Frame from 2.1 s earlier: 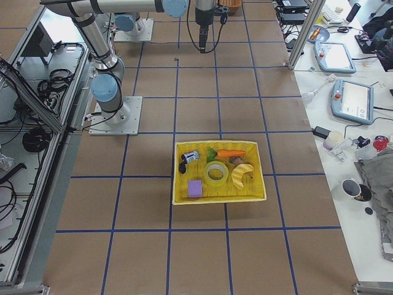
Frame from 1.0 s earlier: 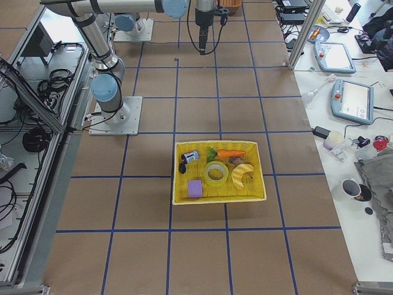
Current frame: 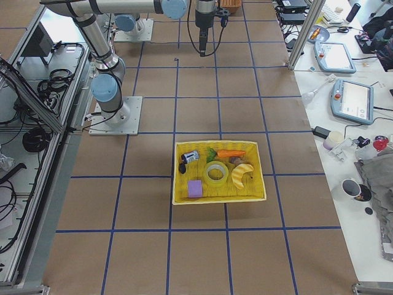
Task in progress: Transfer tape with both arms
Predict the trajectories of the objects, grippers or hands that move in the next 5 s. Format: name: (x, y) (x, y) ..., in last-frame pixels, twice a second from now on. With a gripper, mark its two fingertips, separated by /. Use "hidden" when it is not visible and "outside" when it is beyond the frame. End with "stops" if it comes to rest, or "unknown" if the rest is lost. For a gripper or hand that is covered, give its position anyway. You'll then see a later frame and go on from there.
yellow tape roll: (216, 174) (216, 174) (216, 174) (216, 174) (216, 174) (216, 174) (216, 174) (216, 174) (217, 175) (222, 153) (227, 118)
robot's right gripper: (204, 45)/(202, 56) (204, 45)/(202, 55) (207, 51)/(209, 62) (209, 75)/(213, 87) (214, 120)/(216, 137) (220, 148)/(222, 165) (218, 153)/(218, 170) (218, 158)/(218, 174) (218, 165)/(218, 170) (223, 155)/(222, 159) (231, 117)/(230, 120)

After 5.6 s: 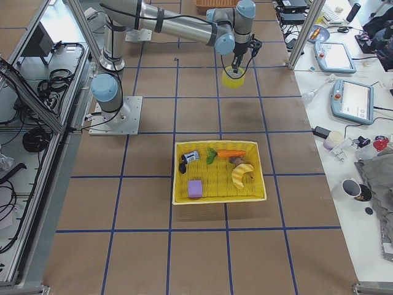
yellow tape roll: (233, 77) (229, 72) (225, 67) (222, 64) (222, 65) (222, 65) (222, 65) (222, 65) (222, 65) (224, 55) (227, 41)
robot's left gripper: outside outside outside outside outside outside/(211, 1) (214, 23)/(216, 30) (216, 43)/(218, 50) (217, 52)/(220, 59) (219, 56)/(221, 60) (224, 50)/(224, 52)
robot's right gripper: (236, 71)/(235, 73) (233, 57)/(231, 59) (228, 58)/(226, 60) (226, 59)/(224, 61) (233, 50)/(226, 59) (232, 47)/(226, 58) (214, 43)/(212, 55) (203, 42)/(203, 54) stops

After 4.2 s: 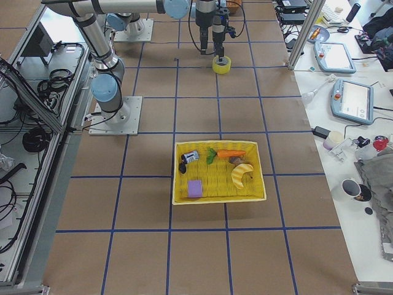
yellow tape roll: (222, 65) (225, 50) (228, 36) (231, 21) (228, 8) (224, 4) (221, 3) stops
robot's left gripper: (217, 54)/(220, 61) (221, 55)/(222, 57) (227, 41)/(228, 43) (228, 17)/(229, 18) outside/(227, 0) outside outside outside/(218, 1) outside outside outside

